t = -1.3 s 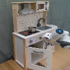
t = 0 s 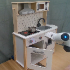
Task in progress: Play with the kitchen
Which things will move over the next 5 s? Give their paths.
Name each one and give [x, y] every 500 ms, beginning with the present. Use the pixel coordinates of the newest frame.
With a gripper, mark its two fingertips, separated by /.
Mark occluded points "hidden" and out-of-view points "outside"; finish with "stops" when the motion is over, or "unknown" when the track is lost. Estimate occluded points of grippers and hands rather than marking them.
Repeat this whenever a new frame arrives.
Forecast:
gripper: [48, 37]/[53, 40] [48, 36]/[54, 39] [48, 38]/[54, 40] [47, 39]/[52, 40] [44, 40]/[50, 40] [43, 41]/[47, 41] [42, 44]/[46, 43] [41, 47]/[44, 46] [39, 50]/[42, 48] [39, 48]/[42, 46] [40, 44]/[42, 44]

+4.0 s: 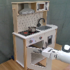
gripper: [39, 50]/[42, 48] [39, 48]/[42, 46] [40, 44]/[42, 44] [40, 35]/[43, 36] [41, 32]/[43, 33] [40, 39]/[43, 38] [39, 47]/[43, 44] [40, 45]/[44, 43] [42, 48]/[46, 46] [43, 51]/[46, 49] [43, 52]/[46, 51]

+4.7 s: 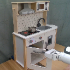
white oven door with window and grey handle: [39, 60] [39, 60] [39, 60] [39, 60] [39, 60] [39, 60] [39, 59] [39, 58] [38, 56] [38, 55] [37, 54]
gripper: [43, 51]/[46, 50] [43, 52]/[46, 52] [43, 53]/[46, 54] [43, 54]/[46, 56] [43, 54]/[45, 56] [43, 52]/[45, 56] [44, 51]/[45, 56] [45, 49]/[46, 53] [45, 45]/[46, 49] [43, 44]/[44, 49] [40, 44]/[42, 49]

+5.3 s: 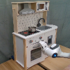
gripper: [39, 44]/[40, 48] [38, 41]/[40, 46] [41, 43]/[42, 47] [42, 42]/[44, 46] [44, 39]/[46, 43] [44, 37]/[47, 41] [44, 36]/[47, 39] [44, 36]/[47, 38] [43, 36]/[47, 36] [42, 35]/[46, 35] [41, 35]/[45, 35]

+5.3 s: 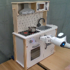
gripper: [40, 36]/[44, 35] [41, 38]/[45, 37] [42, 38]/[46, 36] [39, 39]/[43, 37] [38, 39]/[42, 37] [40, 38]/[40, 38] stops

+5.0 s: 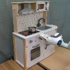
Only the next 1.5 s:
gripper: [40, 38]/[40, 38] [40, 38]/[40, 38] [39, 36]/[41, 40] [40, 37]/[43, 41]

